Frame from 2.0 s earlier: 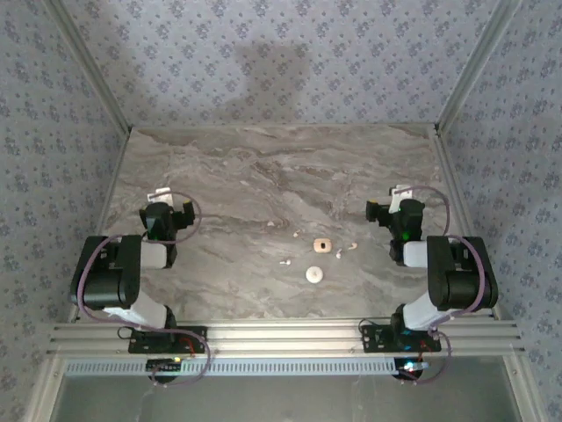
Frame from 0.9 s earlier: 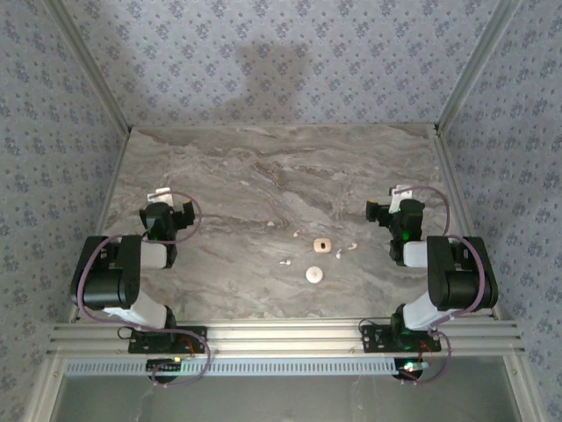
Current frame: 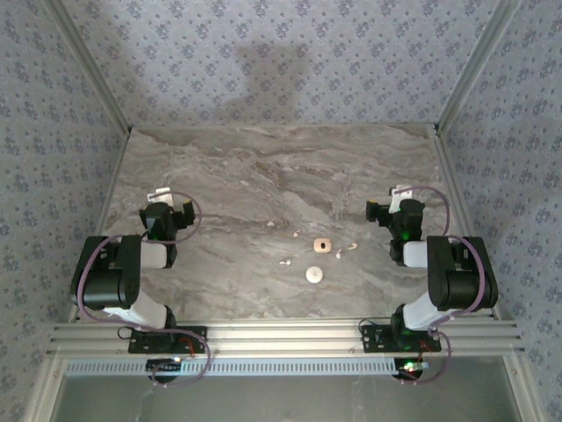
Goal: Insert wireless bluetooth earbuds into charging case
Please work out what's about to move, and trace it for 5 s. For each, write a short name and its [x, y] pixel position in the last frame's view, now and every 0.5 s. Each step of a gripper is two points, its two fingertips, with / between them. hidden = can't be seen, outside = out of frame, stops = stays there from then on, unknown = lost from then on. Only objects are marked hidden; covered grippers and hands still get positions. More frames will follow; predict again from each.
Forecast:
robot's left gripper: [152, 207]/[182, 202] [153, 206]/[183, 201] [166, 176]/[192, 173] [195, 208]/[216, 204] [197, 212]/[217, 207] [197, 210]/[217, 206] [204, 209]/[222, 207] [247, 184]/[260, 191] [270, 184]/[279, 198] [273, 179]/[283, 192] [278, 180]/[284, 190]
robot's right gripper: [374, 201]/[404, 201] [374, 201]/[404, 201] [367, 173]/[398, 178] [325, 241]/[351, 242] [312, 242]/[336, 241] [313, 247]/[334, 246] [315, 239]/[331, 238] [305, 183]/[316, 189] [285, 176]/[293, 181] [277, 181]/[286, 186] [276, 182]/[284, 186]

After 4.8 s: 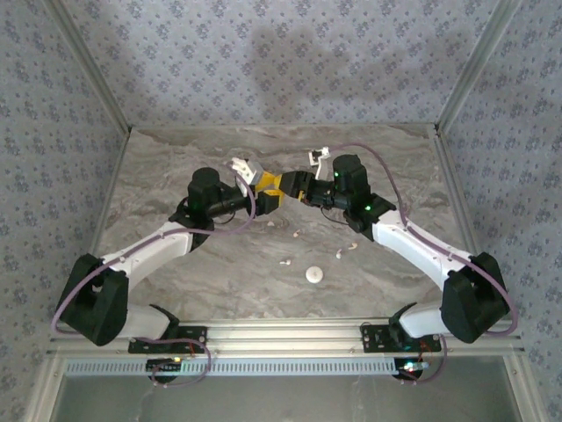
pink earbud charging case: hidden [282, 182] [287, 185] [295, 192] [297, 197] [303, 203] [307, 209] [301, 210] [297, 210] stops
robot's left gripper: [274, 177]/[284, 190] [279, 182]/[284, 188] [282, 185]/[285, 190] [291, 190]/[292, 197] [293, 196]/[293, 203] [294, 200]/[293, 207] [289, 192]/[291, 211] [284, 200]/[286, 218] [286, 203]/[286, 221] [287, 201]/[287, 217] [288, 206]/[287, 217]
robot's right gripper: [276, 182]/[284, 186] [276, 181]/[285, 186] [304, 183]/[319, 175] [312, 210]/[316, 188] [305, 209]/[304, 192] [302, 207]/[301, 199] [314, 211]/[314, 205] [306, 213]/[306, 207] [302, 213]/[302, 207] [298, 213]/[298, 206] [294, 213]/[294, 207]

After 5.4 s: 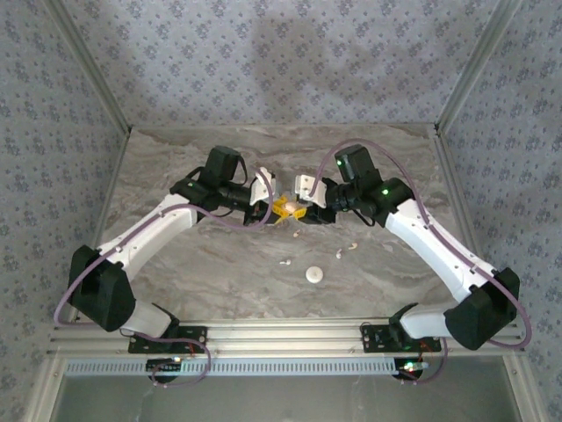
pink earbud charging case: [292, 208] [293, 205] [294, 201] [297, 186] [298, 186] [298, 185] [298, 185] [297, 182] stops
robot's left gripper: [288, 208]/[287, 215] [289, 208]/[289, 214] [290, 198]/[291, 204] [294, 183]/[294, 189] [295, 183]/[295, 189] [295, 183]/[295, 188] [295, 183]/[295, 188] [294, 182]/[295, 187] [295, 184]/[295, 189] [295, 182]/[295, 187] [293, 177]/[294, 182]
robot's right gripper: [295, 213]/[296, 199] [304, 197]/[307, 183] [309, 205]/[313, 188] [309, 202]/[313, 182] [304, 185]/[308, 165] [302, 184]/[305, 164] [300, 186]/[303, 166] [300, 179]/[306, 160] [301, 172]/[308, 154] stops

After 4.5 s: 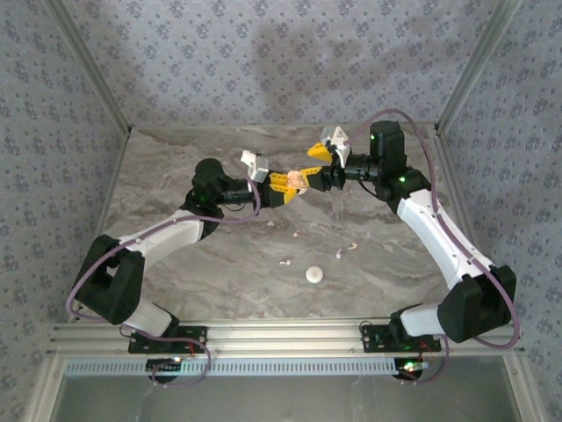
pink earbud charging case: [298, 182] [295, 180] [292, 177] [290, 177] [288, 177] stops
robot's left gripper: [295, 183]/[295, 188] [294, 177]/[294, 182] [291, 178]/[293, 182] [287, 180]/[289, 185] stops
robot's right gripper: [302, 172]/[309, 153] [301, 173]/[309, 154] [316, 170]/[326, 154] [342, 211]/[355, 215] [350, 241]/[362, 249] [349, 243]/[359, 249] [350, 240]/[358, 245] [347, 230]/[356, 235] [348, 237]/[357, 238] [347, 239]/[356, 240] [348, 242]/[357, 243]

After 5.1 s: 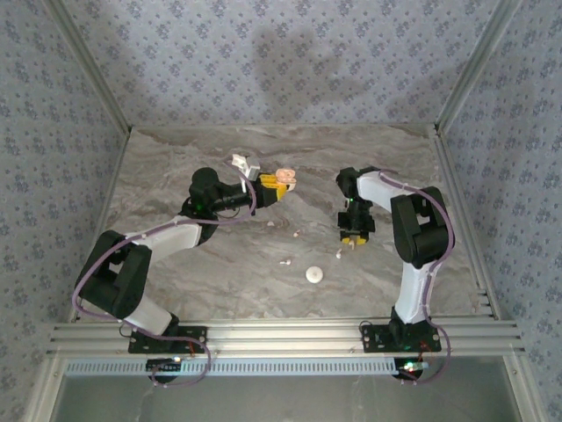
pink earbud charging case: [285, 179] [289, 181] [292, 182] [295, 182] [297, 181] [298, 181] [298, 181] [297, 178] [295, 175] stops
pink wireless earbud: [352, 244] hidden hidden hidden [304, 178] [302, 178] [301, 178] [300, 178] [299, 175] [297, 171] [287, 215]
robot's left gripper: [283, 181]/[285, 185] [283, 181]/[285, 185] [290, 186]/[292, 191] [293, 186]/[295, 191] [295, 184]/[297, 189] [295, 183]/[297, 188] [295, 182]/[297, 188] [294, 180]/[296, 186] [294, 178]/[296, 183] stops
robot's right gripper: [348, 242]/[357, 243] [350, 243]/[356, 244] [346, 209]/[353, 210] [332, 174]/[339, 175] [314, 164]/[321, 164] [305, 172]/[312, 172] [304, 174]/[310, 174] [304, 171]/[310, 171] [302, 169]/[308, 169] [301, 171]/[308, 170] [299, 175]/[306, 174]

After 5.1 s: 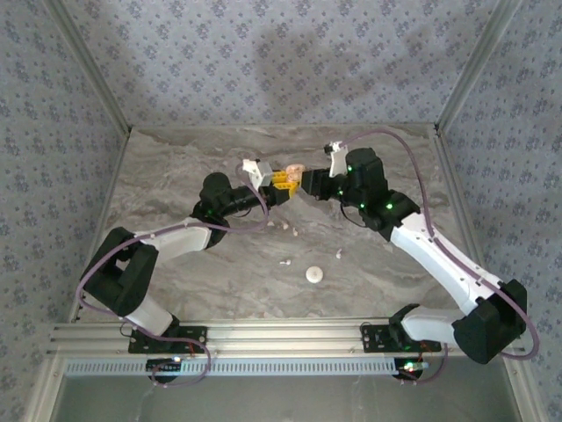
pink earbud charging case: [295, 174] [262, 170] [230, 177] [219, 181] [219, 184] [220, 187] [233, 194] [256, 200] [276, 198] [281, 196] [283, 194]
pink wireless earbud: [284, 225] [262, 232] [261, 233] [261, 233] [261, 233] [261, 233] [262, 232] hidden hidden [289, 197] [287, 195]
robot's left gripper: [293, 177]/[296, 182] [268, 174]/[272, 178] [231, 178]/[236, 180] [219, 186]/[223, 188] [218, 191]/[223, 193] [219, 191]/[224, 193] [225, 197]/[230, 199] [254, 205]/[257, 208] [274, 200]/[277, 204] [279, 199]/[282, 204] [280, 197]/[282, 202]
robot's right gripper: [301, 175]/[309, 174] [303, 183]/[313, 183] [274, 207]/[285, 211] [259, 226]/[269, 229] [258, 230]/[267, 233] [259, 233]/[265, 234] [268, 230]/[273, 232] [290, 216]/[295, 217] [294, 197]/[300, 196] [293, 193]/[298, 192] [291, 193]/[296, 192]

